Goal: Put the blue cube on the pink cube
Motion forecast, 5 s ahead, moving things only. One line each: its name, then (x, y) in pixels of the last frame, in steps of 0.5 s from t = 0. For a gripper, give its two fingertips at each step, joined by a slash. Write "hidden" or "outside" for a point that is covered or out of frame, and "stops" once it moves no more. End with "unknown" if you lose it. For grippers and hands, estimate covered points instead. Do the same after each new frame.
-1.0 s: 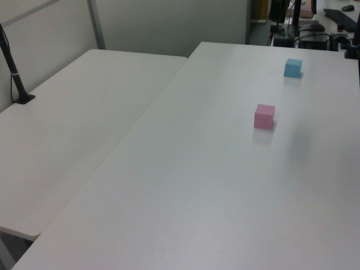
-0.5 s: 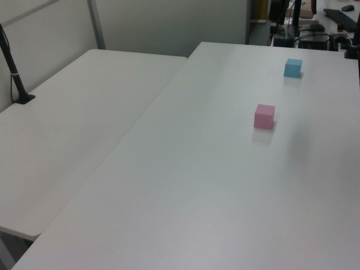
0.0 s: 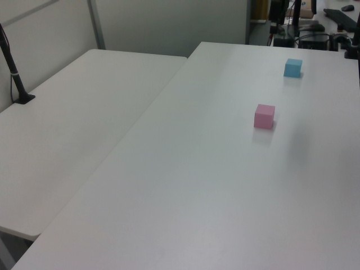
blue cube: (293, 68) (293, 68) (293, 68) (293, 68) (293, 68) (293, 68) (293, 68) (293, 69) (282, 58) (271, 47) (262, 73)
gripper: (280, 25)/(274, 34) (281, 25)/(274, 34) (289, 17)/(288, 26) (303, 18)/(302, 27) (306, 42)/(302, 51) (303, 53)/(297, 62) (304, 55)/(297, 65) (299, 65)/(292, 75) (285, 57)/(280, 63) (272, 46)/(268, 51) (263, 75)/(258, 80)

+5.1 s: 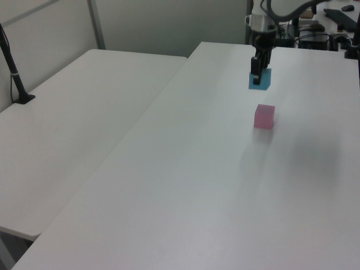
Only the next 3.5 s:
blue cube: (260, 79) (266, 97) (268, 98) (269, 103) stops
gripper: (262, 80)/(257, 85) (269, 97)/(265, 104) (271, 95)/(266, 104) (272, 91)/(265, 103) (275, 59)/(265, 70) (285, 25)/(274, 33) (283, 22)/(274, 30) (284, 21)/(274, 29)

